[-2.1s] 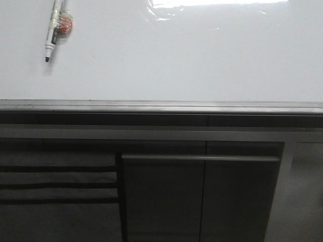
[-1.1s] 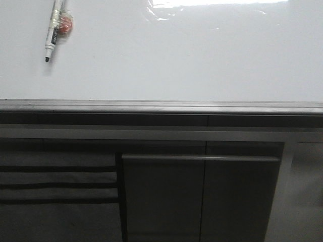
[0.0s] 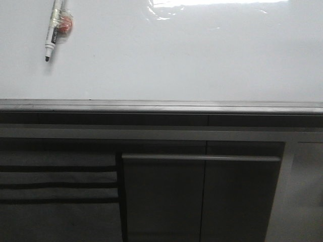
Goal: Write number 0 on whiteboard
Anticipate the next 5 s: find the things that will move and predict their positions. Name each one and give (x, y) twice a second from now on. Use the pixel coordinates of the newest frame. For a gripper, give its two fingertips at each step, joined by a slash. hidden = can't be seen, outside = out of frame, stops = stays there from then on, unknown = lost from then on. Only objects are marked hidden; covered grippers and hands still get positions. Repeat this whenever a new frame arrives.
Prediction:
white marker with taped red magnet: (55, 24) (55, 24) (55, 24) (55, 24) (55, 25) (54, 29) (86, 39) (105, 45) (120, 49) (129, 51) (131, 47)
robot's left gripper: outside outside outside/(22, 24) (45, 42)/(67, 42) (54, 37)/(63, 37) (50, 45)/(54, 46) (62, 56)/(63, 60) (105, 77)/(105, 83) stops
robot's right gripper: outside outside outside outside outside outside outside (223, 9)/(221, 7) (155, 42)/(158, 34) (152, 39)/(155, 33) (152, 39)/(153, 36)

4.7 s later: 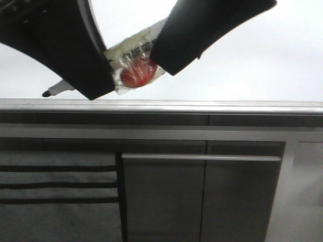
white marker with taped red magnet: (129, 51) (133, 44) hidden (267, 23) (244, 25) (227, 41) (211, 38) (186, 16) (167, 3) (161, 2) (145, 5)
robot's left gripper: (105, 77)/(105, 83) (107, 73)/(107, 82) outside outside outside outside outside outside (110, 22)/(117, 35) (123, 36)/(127, 43) (118, 37)/(120, 40)
robot's right gripper: (152, 38)/(154, 35) (152, 38)/(153, 36) outside outside/(291, 1) (254, 19)/(260, 23) (222, 47)/(227, 50) (232, 9)/(237, 12) outside outside outside outside

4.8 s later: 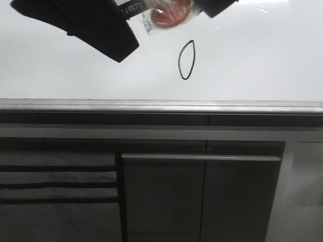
white marker with taped red magnet: (159, 2) (123, 9) (87, 17) (71, 23) (67, 29) stops
robot's left gripper: (123, 39)/(125, 43) outside (71, 46)/(75, 46) (59, 48)/(78, 50) (8, 24)/(29, 26) outside outside outside outside stops

